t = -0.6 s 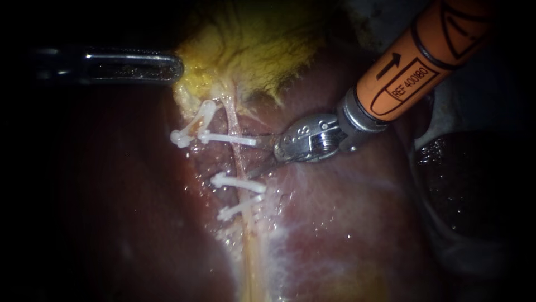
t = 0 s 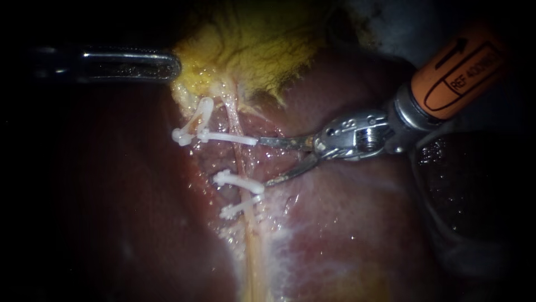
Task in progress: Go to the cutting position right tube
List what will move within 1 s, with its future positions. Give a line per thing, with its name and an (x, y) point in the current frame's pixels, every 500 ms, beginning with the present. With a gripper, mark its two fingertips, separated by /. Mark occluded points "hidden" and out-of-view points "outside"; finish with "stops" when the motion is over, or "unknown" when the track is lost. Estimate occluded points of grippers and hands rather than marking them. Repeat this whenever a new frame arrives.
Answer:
right gripper: (256, 141)/(264, 186) (242, 148)/(251, 185) (210, 152)/(223, 177)

